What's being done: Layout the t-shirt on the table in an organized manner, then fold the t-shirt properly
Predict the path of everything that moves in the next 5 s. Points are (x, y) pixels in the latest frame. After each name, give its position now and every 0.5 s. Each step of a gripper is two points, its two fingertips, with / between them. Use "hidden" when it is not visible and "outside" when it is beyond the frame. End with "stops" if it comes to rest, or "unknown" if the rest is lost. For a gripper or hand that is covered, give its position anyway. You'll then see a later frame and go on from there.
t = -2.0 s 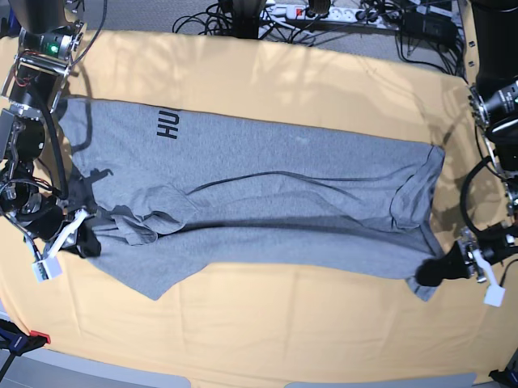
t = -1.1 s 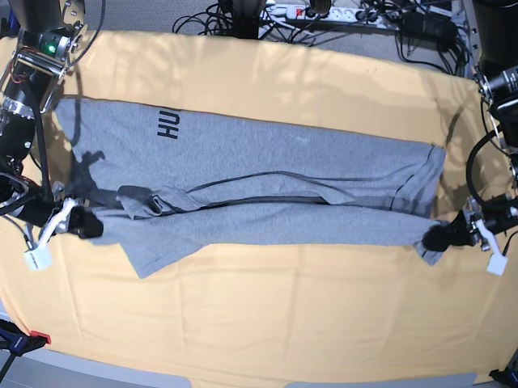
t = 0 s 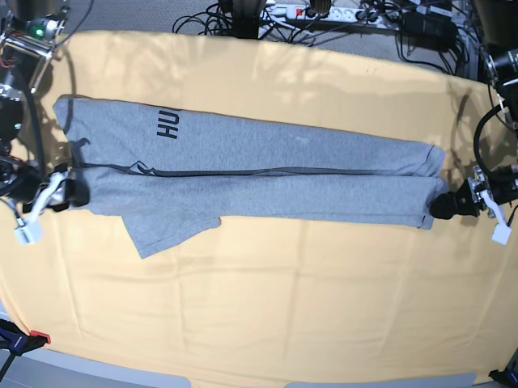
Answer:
robot's right gripper: (88, 204)/(70, 211) (100, 244)/(83, 248) (129, 242)/(112, 240) (151, 248)/(138, 244) (168, 248)/(166, 248) (168, 232)/(166, 234) (172, 148)/(170, 150) (158, 97)/(156, 100) (150, 155)/(148, 158) (113, 185)/(110, 186) (104, 183)/(79, 191)

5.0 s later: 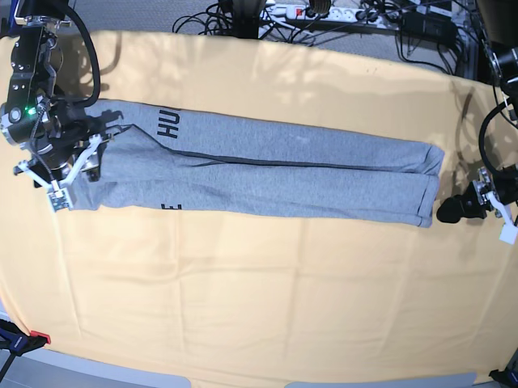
grey t-shirt: (242, 166) (242, 166) (242, 166) (242, 167) (242, 167) (242, 167) (241, 167) (241, 167) (244, 168) (241, 168) (225, 169)
robot's left gripper: (449, 215)/(442, 219) (490, 217)/(486, 223) (486, 203)/(481, 209) (449, 198)/(442, 204) (429, 198)/(421, 204) (415, 195)/(409, 200) (400, 195)/(399, 196) (406, 210)/(405, 210) (424, 210)/(423, 210) (414, 219)/(412, 219) (355, 220)/(354, 219)
robot's right gripper: (104, 183)/(79, 191) (121, 184)/(105, 195) (133, 160)/(132, 160) (142, 152)/(141, 153) (144, 153)/(143, 153) (144, 152)/(143, 153) (144, 152)/(143, 153) (144, 152)/(143, 153) (144, 157)/(143, 158) stops

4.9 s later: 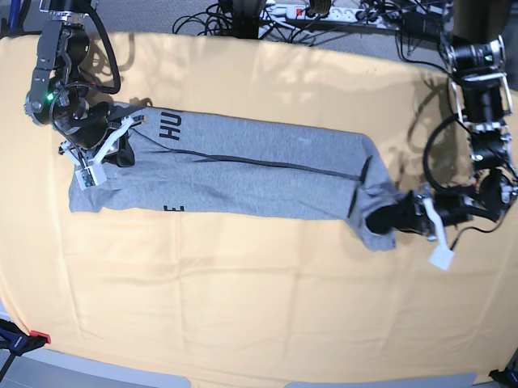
grey t-shirt: (229, 169) (210, 167) (204, 166) (201, 166) stops
robot's left gripper: (371, 227)/(370, 226) (305, 217)/(304, 216) (261, 209)/(260, 208) (256, 213)/(247, 206) (272, 231)/(262, 220) (322, 233)/(322, 233) (298, 220)/(298, 220) (280, 225)/(280, 225) (230, 169)/(230, 169) (298, 275)/(298, 275) (385, 268)/(385, 268)
robot's right gripper: (144, 158)/(143, 158) (144, 158)/(143, 158) (144, 158)/(143, 158) (144, 158)/(143, 158) (144, 158)/(143, 158) (144, 158)/(143, 158) (144, 158)/(143, 158) (144, 158)/(143, 158) (144, 158)/(143, 158) (139, 193)/(138, 193) (56, 181)/(29, 178)

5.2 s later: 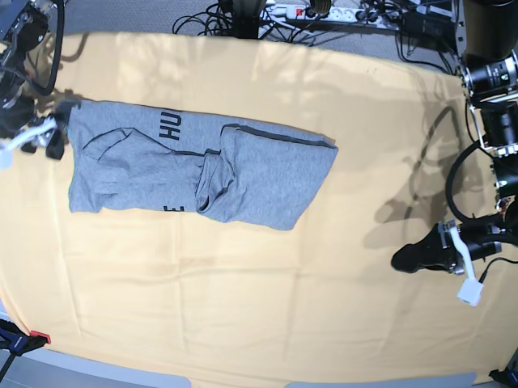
grey t-shirt: (200, 165) (200, 165) (200, 165) (200, 165) (200, 165) (200, 165) (196, 165) (196, 166) (236, 166) (251, 175) (271, 186)
robot's left gripper: (398, 266)/(398, 266) (410, 266)/(410, 266) (410, 266)/(410, 266) (410, 266)/(410, 266) (410, 266)/(410, 266) (410, 266)/(410, 266) (410, 267)/(410, 266) (410, 266)/(410, 266) (406, 252)/(406, 252) (405, 246)/(405, 246) (405, 246)/(405, 246)
robot's right gripper: (63, 161)/(40, 157) (93, 164)/(77, 160) (100, 162)/(88, 160) (84, 168)/(72, 165) (97, 168)/(89, 164) (115, 160)/(108, 158) (91, 192)/(89, 192) (112, 186)/(110, 188) (245, 191)/(243, 194) (303, 212)/(301, 215) (362, 234)/(340, 274)

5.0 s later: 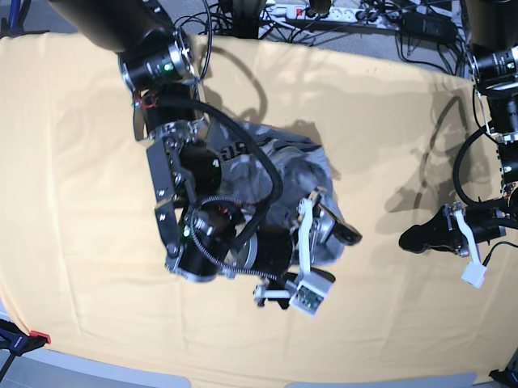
robot's left gripper: (405, 246)/(405, 246) (405, 246)/(405, 246) (405, 246)/(405, 246) (404, 246)/(404, 246) (404, 245)/(404, 245) (391, 219)/(391, 219) (338, 154)/(337, 153) (348, 159)/(328, 133) (316, 162)/(313, 158) (336, 157)/(336, 157) (335, 166)/(315, 141)
robot's right gripper: (362, 234)/(340, 274) (293, 242)/(270, 278) (297, 214)/(283, 232) (309, 235)/(306, 238) (328, 255)/(310, 276) (282, 264)/(257, 295) (227, 265)/(202, 292) (220, 255)/(195, 281) stops

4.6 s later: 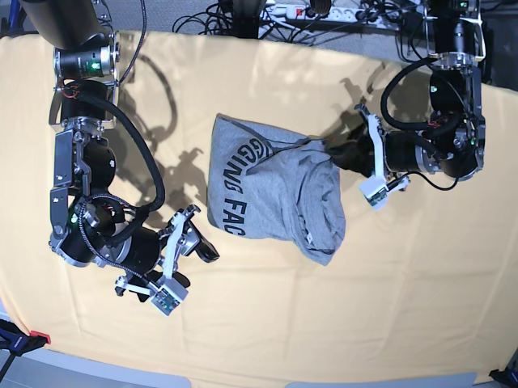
grey t-shirt: (276, 185) (275, 186) (275, 186) (281, 187) (287, 186) (286, 185) (286, 184) (285, 184) (285, 183) (279, 188) (271, 193)
robot's left gripper: (338, 162)/(331, 153) (328, 157)/(318, 145) (329, 170)/(327, 167) (364, 182)/(362, 180) (378, 159)/(376, 158) (402, 193)/(395, 185) (309, 144)/(309, 144) (295, 113)/(295, 112) (302, 142)/(302, 141) (311, 209)/(311, 208) (348, 235)/(348, 235)
robot's right gripper: (221, 255)/(197, 282) (222, 255)/(197, 282) (225, 232)/(203, 259) (228, 231)/(205, 258) (228, 231)/(205, 258) (218, 247)/(217, 248) (231, 248)/(230, 249) (237, 235)/(236, 236) (239, 210)/(239, 211) (240, 148)/(240, 149) (198, 179)/(197, 179)

